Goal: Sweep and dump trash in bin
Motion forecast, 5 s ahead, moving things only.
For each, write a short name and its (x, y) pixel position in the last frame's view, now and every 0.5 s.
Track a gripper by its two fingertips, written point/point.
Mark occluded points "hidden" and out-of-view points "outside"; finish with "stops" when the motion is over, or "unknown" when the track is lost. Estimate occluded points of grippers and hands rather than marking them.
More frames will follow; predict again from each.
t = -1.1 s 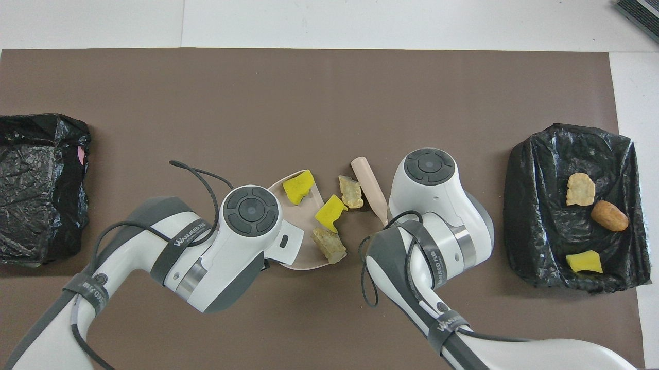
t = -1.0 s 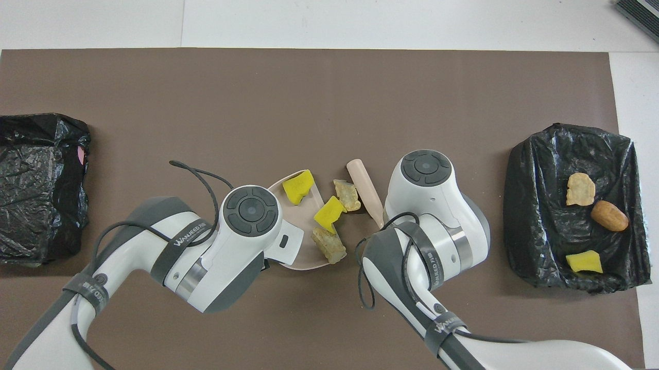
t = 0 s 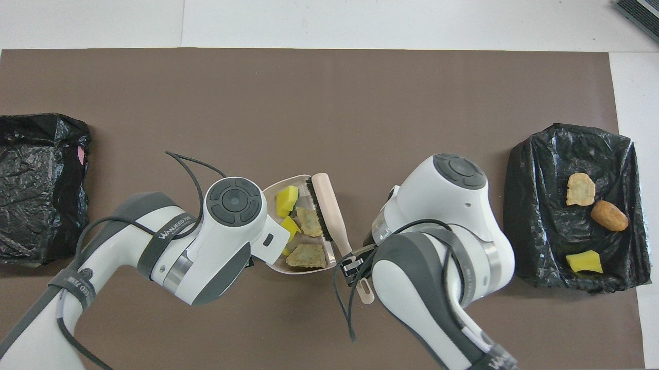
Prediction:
beige dustpan: (282, 228) (259, 220) (173, 202) (58, 189) hidden hidden hidden hidden (38, 161) (127, 146) (207, 143)
beige hand brush: (341, 236) (394, 220) (493, 207) (578, 206) (528, 218) (397, 234) (333, 267) (338, 297) (328, 302) stops
yellow sponge piece: (287, 199) (271, 189) (194, 167) (69, 153) hidden hidden (1, 152) (9, 136) hidden hidden hidden
yellow sponge piece: (288, 229) (264, 226) (180, 211) (59, 198) hidden hidden hidden (1, 206) hidden (1, 206) (1, 206)
short pastry piece: (308, 221) (289, 216) (211, 198) (84, 188) hidden hidden (2, 193) (15, 193) hidden (15, 193) (15, 193)
long croissant piece: (306, 256) (282, 250) (201, 237) (78, 230) hidden hidden (3, 234) (19, 230) stops
robot's left gripper: (241, 245)/(238, 232) (225, 236)/(224, 223) (132, 214)/(130, 199) outside outside outside outside outside outside (70, 178)/(60, 166) (204, 178)/(190, 174)
robot's right gripper: (360, 277)/(350, 281) (398, 267)/(387, 270) (514, 256)/(501, 257) (617, 253)/(603, 254) (551, 272)/(537, 273) (412, 281)/(399, 281) (334, 310)/(321, 309) (347, 339)/(335, 339) (331, 342)/(320, 342) (331, 341)/(320, 341) (340, 334)/(302, 334)

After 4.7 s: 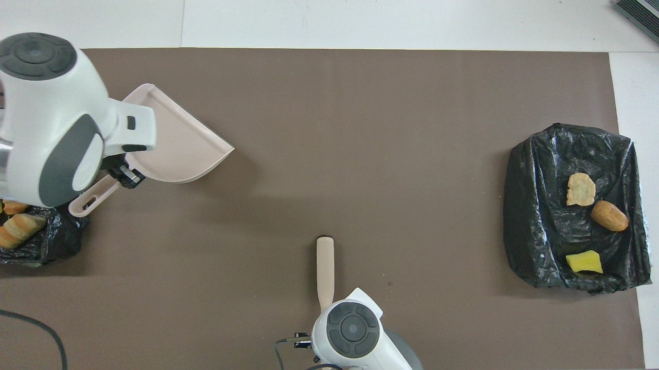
beige dustpan: (162, 144) (231, 142) (296, 141) (324, 131) (323, 142) (324, 147) stops
robot's left gripper: (122, 180)/(110, 170) (239, 177)/(225, 175) (302, 170)/(289, 172) (332, 162)/(320, 165) (327, 171)/(315, 173) (332, 170)/(312, 172) (306, 172)/(264, 172) (239, 174)/(193, 171) (151, 176)/(96, 169) (63, 185)/(1, 176) (38, 181)/outside
robot's right gripper: (334, 341)/(316, 341) (346, 311)/(306, 312) (412, 224)/(369, 224) (499, 182)/(450, 184) (600, 180)/(542, 174) (647, 196)/(585, 185) (652, 184)/(593, 176) (643, 186)/(584, 183) (633, 192)/(572, 190) (656, 186)/(595, 182) (656, 186)/(595, 182)

